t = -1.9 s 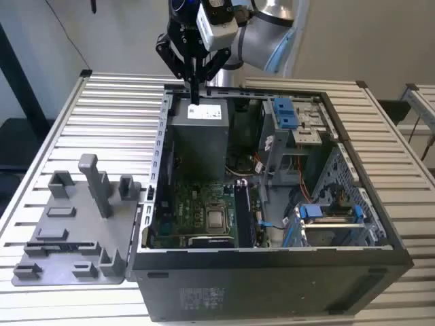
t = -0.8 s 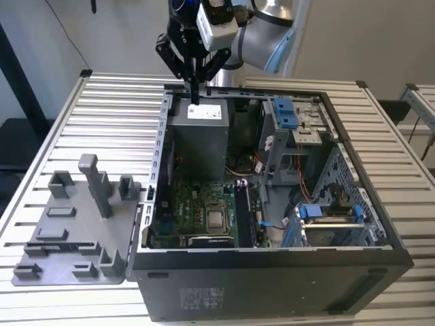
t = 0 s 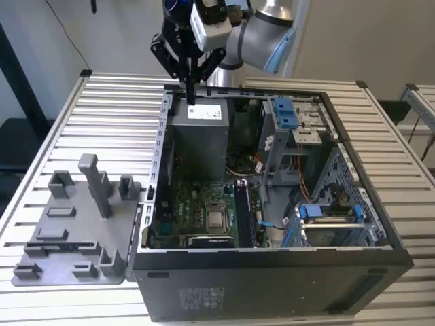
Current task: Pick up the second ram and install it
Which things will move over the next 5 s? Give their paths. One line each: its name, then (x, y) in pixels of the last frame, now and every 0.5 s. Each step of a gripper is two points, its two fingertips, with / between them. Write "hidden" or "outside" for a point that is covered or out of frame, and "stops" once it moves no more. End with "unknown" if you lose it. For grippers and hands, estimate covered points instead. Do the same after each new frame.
black two-finger gripper: (189, 105)/(194, 105) (185, 105)/(190, 105) (181, 105)/(186, 105) (178, 105)/(182, 105) (173, 105)/(178, 105) (166, 106)/(171, 106) (158, 106)/(162, 106) (151, 107)/(155, 107) (145, 108)/(150, 108) (141, 108)/(146, 108) (136, 108)/(141, 108)

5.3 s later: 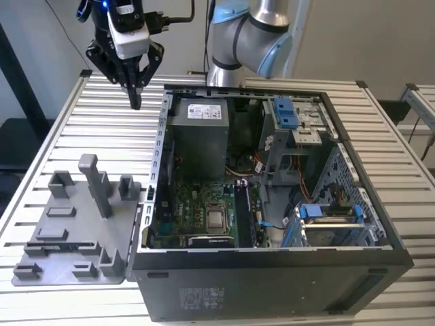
black two-finger gripper: (133, 109)/(139, 109) (128, 109)/(133, 109) (120, 110)/(125, 110) (109, 110)/(115, 110) (103, 111)/(108, 111) (96, 111)/(101, 111) (91, 113)/(97, 113) (88, 114)/(94, 114) (86, 115)/(91, 115) (78, 116)/(83, 116) (68, 117)/(74, 117)

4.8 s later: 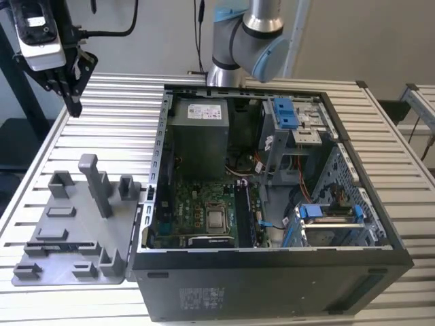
black two-finger gripper: (73, 116)/(78, 116) (62, 117)/(68, 117) (57, 119)/(63, 119) (56, 121)/(61, 121) (52, 129)/(58, 129) (48, 139)/(53, 139) (42, 150)/(48, 150) (35, 161)/(40, 161) (25, 174)/(30, 174) (15, 187)/(20, 187) (8, 195)/(14, 195)

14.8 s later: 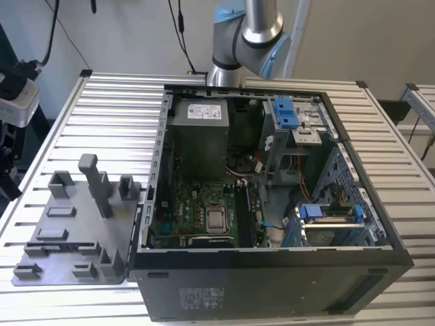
black two-finger gripper: (15, 198)/(19, 195) (15, 198)/(19, 195) (15, 198)/(19, 195) (15, 198)/(19, 195) (16, 197)/(20, 194) (17, 196)/(20, 193) (17, 195)/(21, 191) (18, 195)/(22, 191) (20, 194)/(23, 190) (21, 192)/(24, 188) (24, 188)/(26, 184)

